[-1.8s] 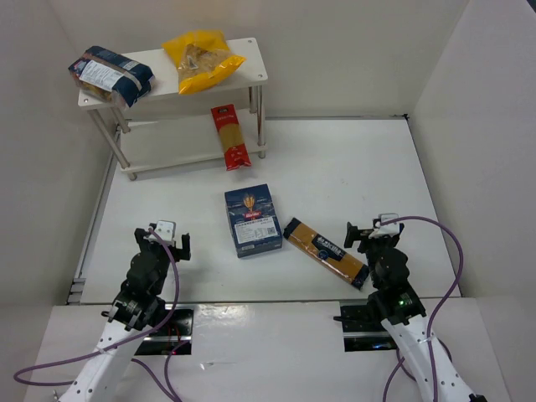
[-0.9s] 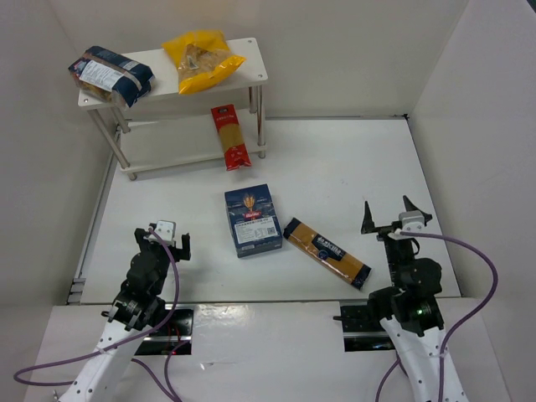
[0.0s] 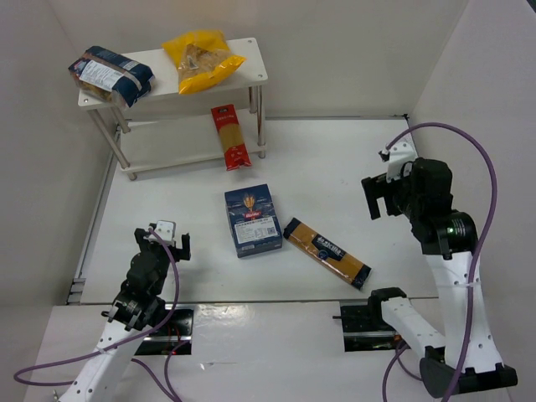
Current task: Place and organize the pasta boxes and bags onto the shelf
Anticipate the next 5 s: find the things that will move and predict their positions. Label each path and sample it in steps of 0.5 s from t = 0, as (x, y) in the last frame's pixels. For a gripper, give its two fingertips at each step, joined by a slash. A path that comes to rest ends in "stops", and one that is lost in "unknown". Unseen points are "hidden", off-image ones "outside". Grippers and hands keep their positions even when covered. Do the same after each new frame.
dark blue and yellow spaghetti bag: (327, 253) (327, 253) (327, 253) (327, 253) (327, 253) (327, 253) (328, 253) (331, 240) (333, 222) (330, 206) (325, 194)
robot's left gripper: (158, 228)/(187, 233) (159, 216)/(189, 228) (105, 168)/(146, 173) (133, 220)/(162, 234) (121, 203)/(156, 209) (119, 197)/(155, 200) (112, 195)/(148, 196) (100, 190)/(137, 189) stops
robot's right gripper: (369, 198)/(402, 186) (362, 229)/(387, 211) (336, 229)/(353, 208) (308, 233)/(322, 211) (304, 240)/(318, 219) (300, 256)/(312, 234) (305, 246)/(309, 239) (307, 236)/(312, 230) (320, 201)/(327, 199) (314, 180)/(320, 178) (311, 180)/(332, 172)

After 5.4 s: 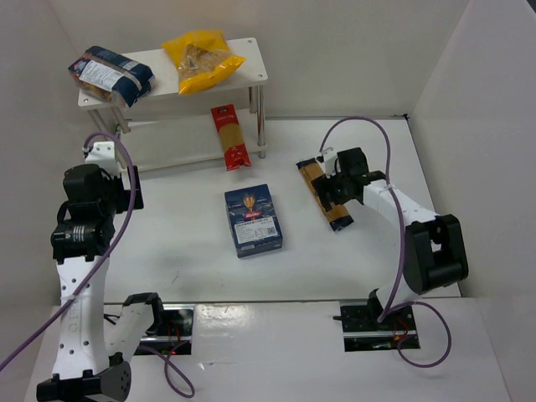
dark blue and yellow spaghetti bag: (325, 194) (325, 194) (325, 194) (321, 196) (317, 194) (320, 186) (313, 179) (276, 178) (243, 183) (238, 196) (238, 202)
robot's left gripper: (98, 193)/(135, 190) (96, 196)/(133, 192) (96, 198)/(133, 195) (96, 198)/(133, 195) (95, 198)/(132, 195) (94, 198)/(132, 195) (84, 202)/(122, 196) (72, 208)/(109, 199) (63, 213)/(101, 202) stops
robot's right gripper: (322, 205)/(342, 193) (324, 221)/(343, 209) (324, 219)/(343, 207) (325, 207)/(333, 202) (320, 208)/(328, 203) (322, 190)/(330, 185) (322, 186)/(330, 180) (281, 177)/(289, 169) (242, 185)/(248, 177) (221, 143)/(221, 143) (229, 207)/(246, 186)

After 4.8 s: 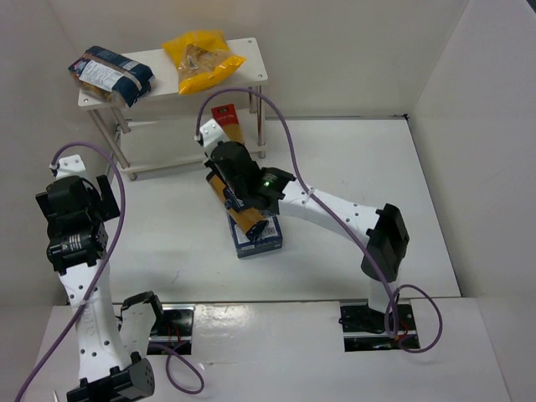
dark blue and yellow spaghetti bag: (237, 204) (238, 201) (238, 200) (238, 200) (237, 200) (236, 197) (235, 195) (227, 177) (222, 165) (212, 153) (203, 147)
robot's right gripper: (223, 161)/(226, 158) (250, 222)/(267, 200) (247, 224)/(264, 202) (243, 228)/(258, 205) (241, 226)/(258, 206) (237, 211)/(243, 204) (245, 210)/(252, 202) (238, 195)/(246, 187) (227, 176)/(236, 169) (215, 166)/(224, 160) (202, 159)/(212, 154)

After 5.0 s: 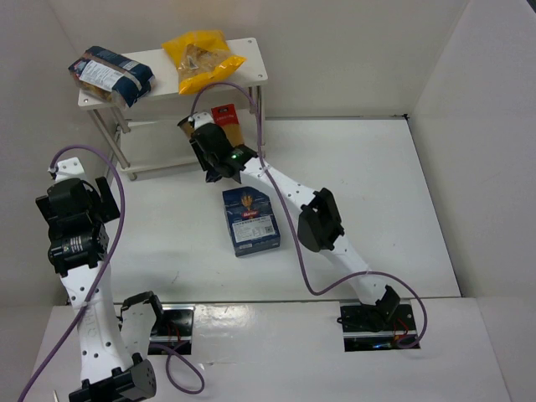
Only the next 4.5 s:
robot's right gripper: (203, 159)/(212, 154) (201, 151)/(211, 147) (205, 155)/(215, 152) (207, 154)/(216, 151) (202, 152)/(221, 146) (199, 148)/(224, 141) (178, 156)/(207, 148) (222, 193)/(249, 178) (333, 175)/(363, 168) (372, 183)/(403, 184)

